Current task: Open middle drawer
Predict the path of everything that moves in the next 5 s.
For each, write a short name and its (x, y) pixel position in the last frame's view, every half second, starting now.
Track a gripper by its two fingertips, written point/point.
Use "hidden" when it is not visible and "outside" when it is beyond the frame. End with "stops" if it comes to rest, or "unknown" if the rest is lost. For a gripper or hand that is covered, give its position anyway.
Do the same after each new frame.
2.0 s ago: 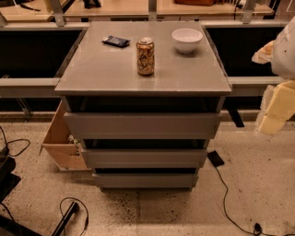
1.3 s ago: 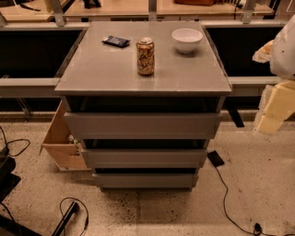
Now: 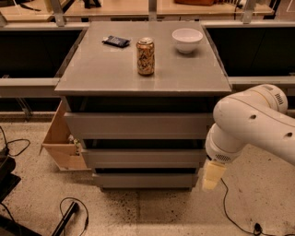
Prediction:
grey drawer: (144, 156) (144, 156) (144, 156) (144, 156) (144, 156) (144, 156) (144, 156) (144, 157) (144, 159) (144, 162) (144, 165)
robot gripper: (208, 189)/(206, 184) (204, 191)/(202, 187) (190, 197)/(188, 193) (182, 193)/(181, 189) (177, 189)/(176, 185) (174, 186)/(174, 182) (172, 183)/(171, 179) (175, 181)/(174, 177) (178, 178)/(177, 175) (180, 177)/(179, 174) (183, 176)/(181, 173)

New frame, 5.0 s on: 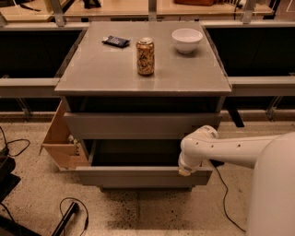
grey drawer: (144, 165) (144, 166) (144, 169) (144, 172) (145, 175) (145, 177) (145, 178) (145, 180) stops
robot gripper: (183, 176)/(181, 173) (183, 178)/(182, 175) (185, 185)/(183, 181) (189, 193)/(187, 190) (191, 199)/(189, 195) (192, 202)/(190, 198) (192, 205)/(190, 201) (193, 208)/(191, 204) (194, 212)/(192, 208) (195, 215)/(192, 211) (195, 222)/(194, 218)

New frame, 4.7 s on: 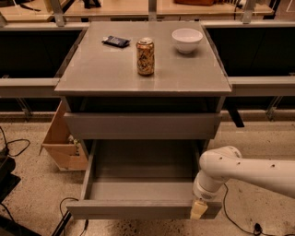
grey drawer: (144, 182) (144, 182) (144, 182) (144, 184) (144, 190) (144, 196) stops
robot gripper: (195, 218)/(193, 215) (196, 224)/(194, 220) (196, 231)/(195, 229) (197, 234)/(195, 234) (197, 234)/(195, 234) (197, 234)/(195, 234) (198, 234)/(196, 234) (198, 234)/(196, 234) (200, 234)/(198, 234) (208, 234)/(205, 233) (223, 231)/(219, 225)

